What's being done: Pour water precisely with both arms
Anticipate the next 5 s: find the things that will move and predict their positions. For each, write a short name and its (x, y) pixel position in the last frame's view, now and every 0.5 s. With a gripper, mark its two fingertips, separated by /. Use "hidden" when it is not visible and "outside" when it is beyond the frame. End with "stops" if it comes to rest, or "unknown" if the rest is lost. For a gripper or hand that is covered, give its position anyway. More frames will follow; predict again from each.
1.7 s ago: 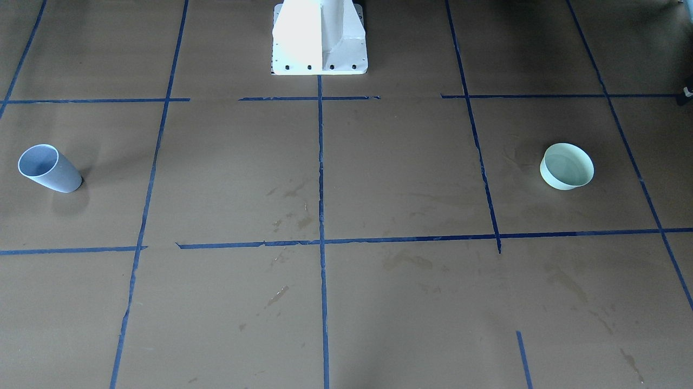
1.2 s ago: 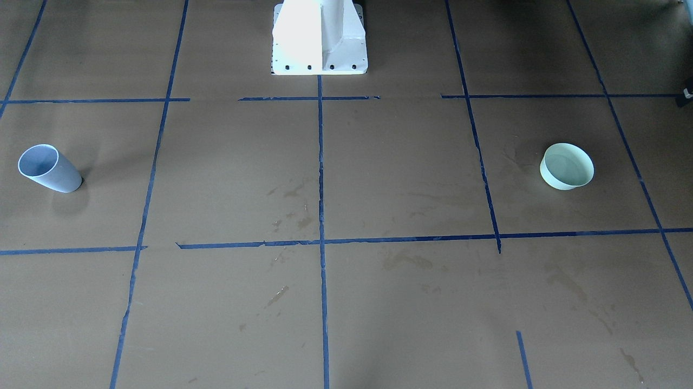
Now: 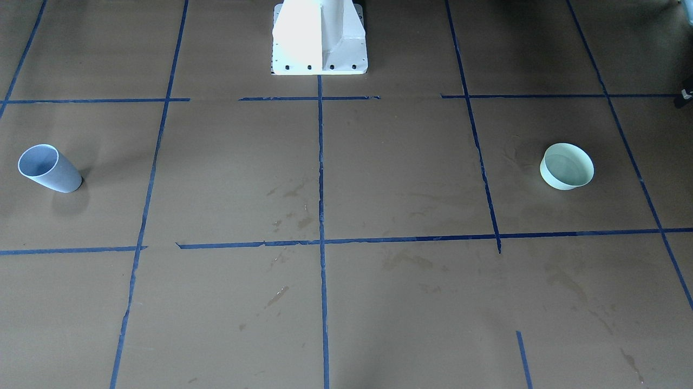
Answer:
pale green bowl: (566, 166) (566, 166) (566, 166) (566, 166) (565, 165) (564, 164) (550, 165) (536, 165) (462, 164) (385, 162) (327, 161)
robot's left gripper: outside/(679, 105) (687, 124)/(650, 122) (649, 155)/(615, 154) (622, 163)/(589, 161) (606, 164)/(576, 162) (587, 167)/(579, 166) (573, 167)/(572, 167) (539, 170)/(538, 170) (459, 166)/(458, 166) (387, 160)/(386, 160) (350, 161)/(349, 161)

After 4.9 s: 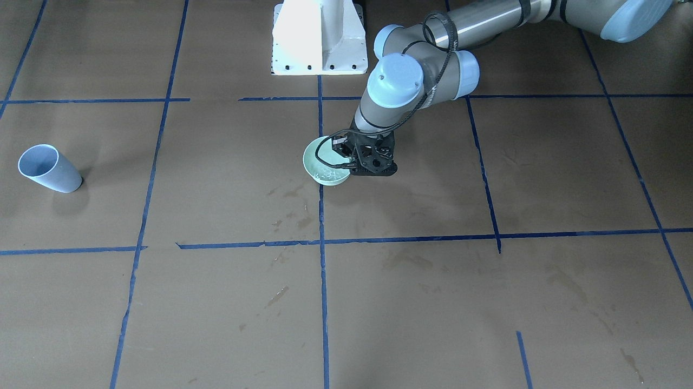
robot's left gripper: (355, 161)/(354, 161) (344, 160)/(344, 160) (342, 162)/(337, 161) (348, 161)/(326, 159) (367, 153)/(330, 150) (383, 147)/(346, 144) (393, 145)/(356, 142) (401, 146)/(364, 143) (406, 146)/(369, 143) stops
robot's right gripper: outside outside outside outside outside (37, 122)/outside (53, 128)/(10, 137) (67, 132)/(23, 140) (66, 137)/(25, 141) (67, 142)/(22, 144) (70, 143)/(25, 144)

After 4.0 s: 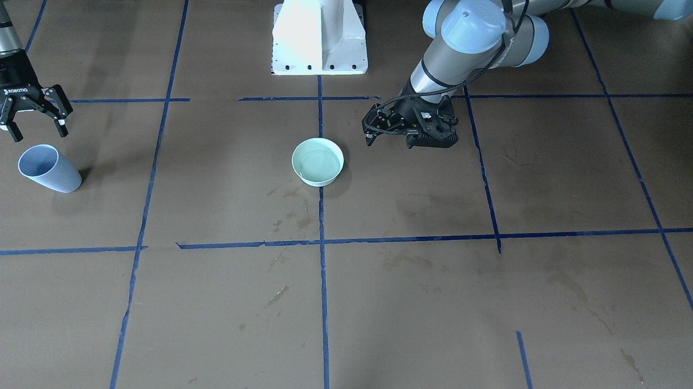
robot's left gripper: (407, 145)/(370, 143) (411, 145)/(374, 142) (412, 145)/(375, 142) (412, 145)/(375, 142) (415, 144)/(377, 141) (416, 142)/(379, 139) (417, 142)/(380, 139) (417, 143)/(380, 140) (419, 141)/(382, 138) stops
robot's right gripper: (66, 137)/(25, 141) (67, 142)/(22, 144) (70, 143)/(25, 144) (68, 145)/(25, 145) (68, 149)/(24, 149) (71, 154)/(28, 153) (79, 157)/(36, 156) (78, 159)/(35, 159) (85, 160)/(42, 161) (78, 162)/(34, 162) (74, 165)/(29, 164)

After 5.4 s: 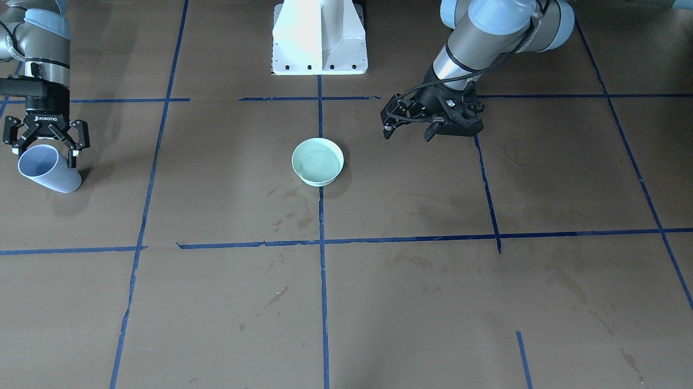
light blue cup: (50, 169) (49, 169) (49, 169) (48, 170) (51, 170) (80, 167) (137, 157) (193, 147) (228, 142) (249, 140) (266, 139)
robot's left gripper: (423, 139)/(386, 137) (424, 139)/(387, 137) (425, 138)/(388, 135) (425, 137)/(388, 134) (425, 136)/(388, 133) (429, 135)/(392, 132) (434, 134)/(397, 131) (439, 136)/(402, 133) (443, 137)/(407, 135) (447, 138)/(411, 137) (452, 139)/(416, 138)
robot's right gripper: (72, 167)/(27, 166) (77, 170)/(32, 169) (75, 173)/(32, 172) (70, 177)/(31, 176) (75, 175)/(35, 175) (108, 176)/(68, 178) (155, 170)/(116, 172) (213, 155)/(176, 157) (255, 145)/(219, 146) (275, 144)/(241, 143) (279, 145)/(249, 141)

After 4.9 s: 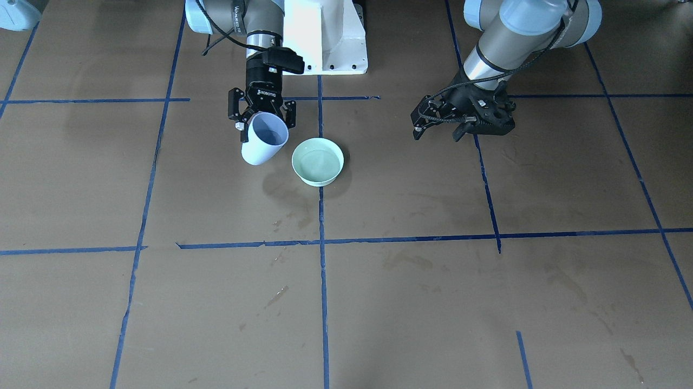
light blue cup: (264, 138) (270, 140) (275, 141) (279, 142) (277, 144) (275, 145) (273, 147) (271, 147) (269, 144) (267, 139) (265, 133)
robot's right gripper: (278, 145)/(247, 141) (284, 144)/(258, 139) (286, 145)/(264, 139) (292, 148)/(274, 142) (289, 150)/(275, 144) (282, 151)/(273, 145) (279, 151)/(273, 145) (277, 152)/(272, 146) (281, 148)/(272, 142) (288, 146)/(268, 142) (283, 141)/(251, 139)

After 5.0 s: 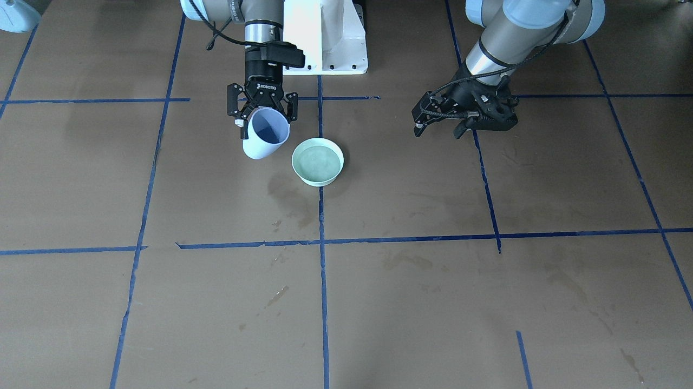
light blue cup: (265, 133) (239, 127) (176, 132) (107, 143) (64, 158) (49, 165) (49, 167) (49, 170) (49, 178) (50, 185) (51, 185)
robot's right gripper: (281, 140)/(250, 139) (248, 133)/(211, 133) (168, 143)/(132, 143) (98, 159)/(63, 157) (68, 170)/(34, 168) (62, 172)/(27, 169) (69, 174)/(35, 171) (69, 178)/(34, 176) (74, 190)/(39, 187) stops

